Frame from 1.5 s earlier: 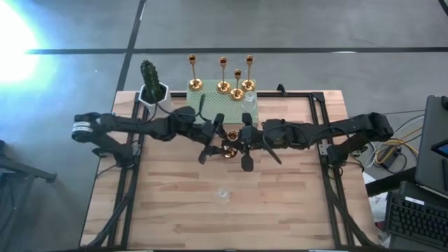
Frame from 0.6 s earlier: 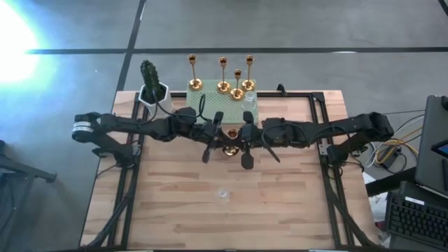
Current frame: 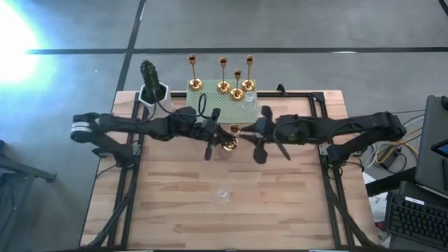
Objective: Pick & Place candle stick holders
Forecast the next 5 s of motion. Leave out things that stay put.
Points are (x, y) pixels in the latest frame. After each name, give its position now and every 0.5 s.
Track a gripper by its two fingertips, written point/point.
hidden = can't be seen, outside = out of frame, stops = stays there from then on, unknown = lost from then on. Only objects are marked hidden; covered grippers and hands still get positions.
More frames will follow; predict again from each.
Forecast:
short gold candlestick holder: (232, 139) (221, 119) (209, 99) (209, 91) stops
robot's left gripper: (235, 138)/(235, 139) (219, 109)/(219, 110) (205, 94)/(206, 94) (209, 89)/(210, 89) (210, 88)/(211, 88) (211, 86)/(212, 87) (210, 85)/(211, 86) (209, 86)/(212, 87) (208, 86)/(214, 87) (206, 87)/(215, 89) (201, 99)/(210, 103)
robot's right gripper: (239, 135)/(240, 131) (276, 127)/(280, 122) (289, 127)/(292, 125) stops

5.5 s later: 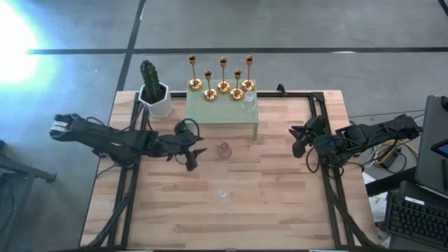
pink glass candle holder: (224, 151) (224, 151) (224, 151) (224, 151) (224, 151) (224, 151) (224, 151) (224, 151) (224, 150) (221, 141) (222, 120)
robot's left gripper: (203, 138)/(207, 148) (200, 146)/(201, 155) (201, 142)/(204, 150) (211, 142)/(213, 150) (217, 141)/(220, 153) (223, 144)/(225, 155) (229, 144)/(230, 156) (229, 147)/(230, 153) (230, 147)/(231, 153) (226, 138)/(228, 143) (226, 113)/(229, 118)

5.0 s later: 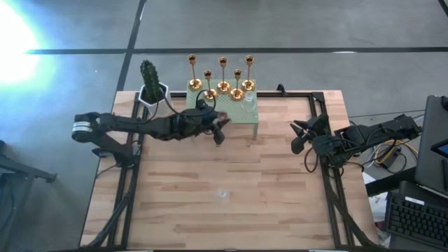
pink glass candle holder: (222, 120) (218, 105) (219, 101) (221, 100) stops
robot's left gripper: (226, 113)/(229, 118) (219, 97)/(223, 101) (216, 89)/(221, 93) (225, 94)/(229, 98) (223, 95)/(228, 98) (222, 95)/(228, 100) (221, 93)/(229, 101) (213, 101)/(222, 110) (206, 139)/(208, 153) (203, 162)/(202, 176) (203, 177)/(198, 190)

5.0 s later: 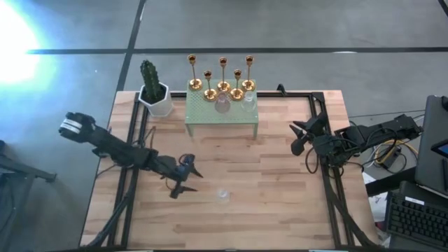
clear glass candle holder: (223, 196) (223, 196) (223, 196) (223, 196) (223, 195) (221, 185) (202, 128) (197, 105) (199, 102) stops
robot's left gripper: (203, 177)/(198, 190) (217, 185)/(211, 198) (226, 188)/(221, 201) (231, 192)/(226, 205) (230, 194)/(228, 200) (230, 183)/(228, 189) (204, 117)/(208, 122) (199, 94)/(204, 97) (199, 92)/(204, 95) stops

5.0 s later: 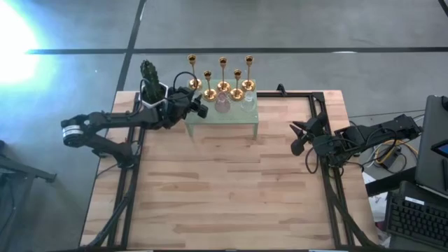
clear glass candle holder: (197, 101) (197, 101) (198, 102) (198, 103) (199, 105) (201, 108) (202, 110) (202, 110) (202, 109) (201, 107) (200, 104)
robot's left gripper: (196, 92)/(201, 95) (196, 92)/(201, 95) (194, 92)/(202, 96) (193, 90)/(202, 95) (196, 99)/(202, 106) (180, 107)/(186, 115) (201, 124)/(201, 134) (210, 120)/(212, 127) (212, 118)/(212, 118) (209, 110)/(209, 110) (206, 105)/(206, 105)

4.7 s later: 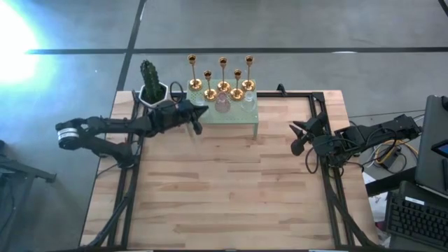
robot's left gripper: (208, 107)/(208, 107) (205, 103)/(205, 103) (205, 103)/(205, 103) (206, 134)/(206, 134) (191, 139)/(190, 140) (170, 153)/(170, 153) (176, 155)/(176, 156) stops
robot's right gripper: (290, 125)/(293, 122) (290, 125)/(292, 123) (290, 125)/(293, 122) (290, 125)/(292, 123) (290, 125)/(293, 122) (290, 125)/(292, 123) (290, 125)/(293, 123) (290, 125)/(293, 123) (290, 125)/(292, 123) (279, 131)/(280, 127) (284, 134)/(285, 131)

